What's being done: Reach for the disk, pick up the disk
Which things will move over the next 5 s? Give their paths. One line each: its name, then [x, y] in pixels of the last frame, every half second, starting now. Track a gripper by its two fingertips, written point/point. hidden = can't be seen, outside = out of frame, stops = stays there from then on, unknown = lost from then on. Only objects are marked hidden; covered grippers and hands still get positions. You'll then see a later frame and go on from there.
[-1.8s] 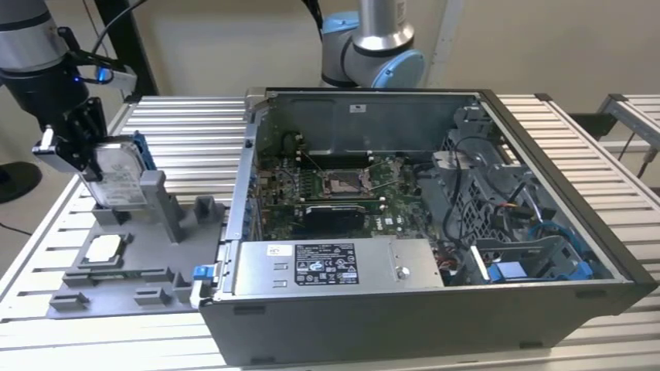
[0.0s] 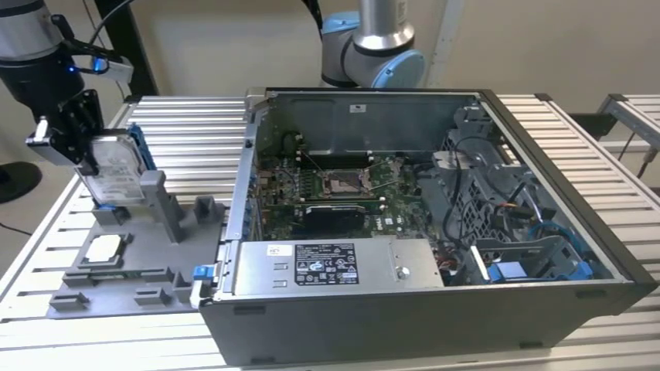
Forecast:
hard disk in blue caddy: [119, 170] [118, 169] [117, 168] [117, 166] [116, 165] [115, 163] [114, 162] [113, 160] [112, 158] stops
black two-finger gripper: [91, 174]/[96, 165] [90, 173]/[95, 163] [89, 171]/[94, 162] [88, 170]/[93, 160] [87, 168]/[92, 159] [85, 167]/[91, 157] [85, 165]/[90, 155] [84, 163]/[89, 154] [82, 161]/[87, 152] stops

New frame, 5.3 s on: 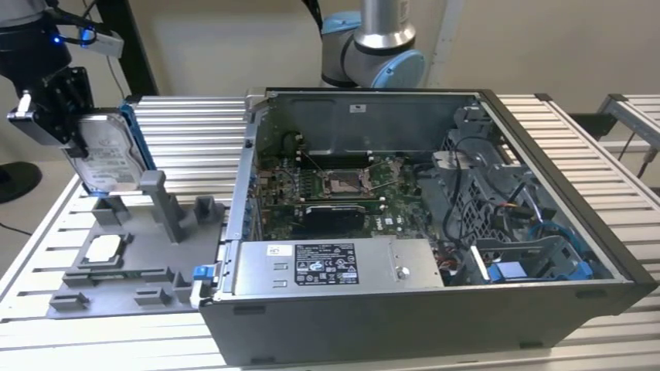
hard disk in blue caddy: [110, 154] [110, 153] [109, 152] [108, 150] [107, 149] [105, 146] [104, 143] [103, 140] [102, 137] [100, 134] [98, 132]
black two-finger gripper: [79, 157]/[85, 147] [79, 156]/[84, 146] [78, 155]/[83, 145] [77, 154]/[82, 144] [76, 152]/[81, 143] [75, 149]/[80, 140] [73, 147]/[78, 137] [71, 144]/[76, 134] [69, 140]/[75, 132] [67, 138]/[73, 129] [65, 135]/[72, 127]

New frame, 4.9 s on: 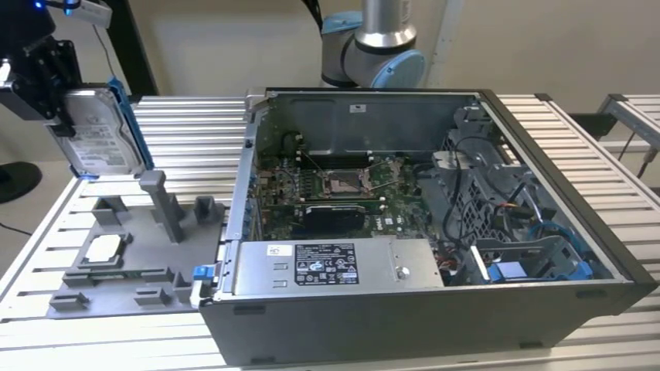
hard disk in blue caddy: [99, 133] [96, 128] [94, 124] [92, 120] [89, 115] [86, 112] [83, 107] [80, 102] [78, 99] [76, 95] [74, 91]
black two-finger gripper: [66, 136]/[72, 128] [63, 132]/[70, 123] [61, 127]/[67, 119] [58, 122]/[64, 114] [55, 118]/[61, 110] [52, 115]/[58, 106] [49, 110]/[56, 102] [45, 104]/[53, 96] [43, 100]/[50, 92] [41, 97]/[48, 89] [39, 93]/[46, 85]

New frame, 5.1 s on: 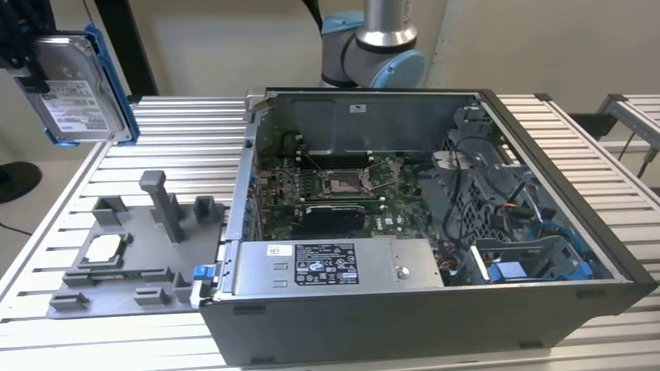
hard disk in blue caddy: [73, 91] [71, 87] [68, 84] [66, 80] [60, 71] [55, 63] [52, 59] [49, 54] [46, 50] stops
black two-finger gripper: [38, 93]/[45, 85] [36, 89]/[43, 81] [33, 85]/[40, 77] [31, 81]/[38, 73] [24, 70]/[32, 63] [18, 62]/[27, 55] [15, 57]/[24, 50] [13, 52]/[21, 45] [10, 47]/[19, 40] stops

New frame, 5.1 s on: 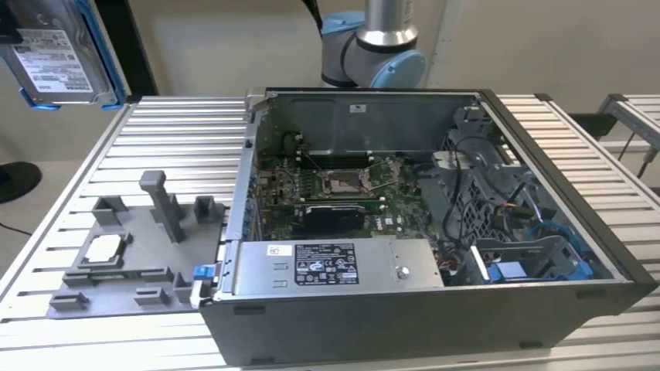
hard disk in blue caddy: [45, 46] [55, 46] [63, 46] [69, 46] [75, 46] [82, 46] [91, 46] [106, 47] [122, 47] [137, 47] [153, 47]
black two-finger gripper: [10, 43]/[20, 36] [20, 43]/[29, 36] [28, 43]/[36, 36] [34, 43]/[42, 36] [40, 43]/[48, 36] [47, 43]/[56, 36] [57, 43]/[65, 36] [73, 43]/[81, 36] [90, 43]/[97, 36] [106, 43]/[113, 36] [123, 43]/[129, 36]

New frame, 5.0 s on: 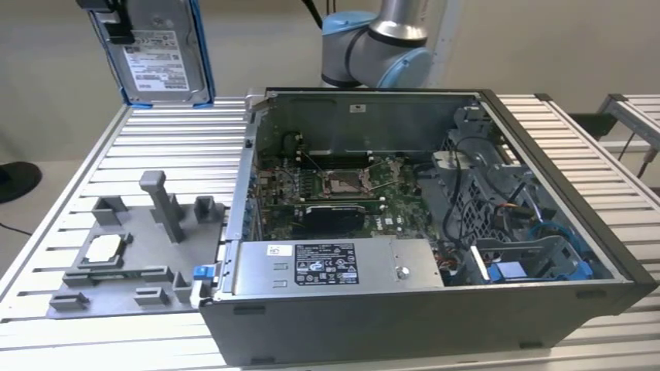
hard disk in blue caddy: [153, 47] [166, 47] [179, 47] [192, 47] [204, 47] [216, 47] [227, 47] [237, 47] [248, 47] [259, 47] [265, 47]
black two-finger gripper: [123, 43]/[129, 36] [136, 43]/[142, 36] [149, 43]/[155, 36] [163, 43]/[168, 36] [176, 43]/[180, 36] [188, 43]/[192, 36] [200, 43]/[204, 36] [211, 43]/[215, 36] [222, 43]/[225, 36] [233, 43]/[236, 36] [239, 43]/[242, 36]

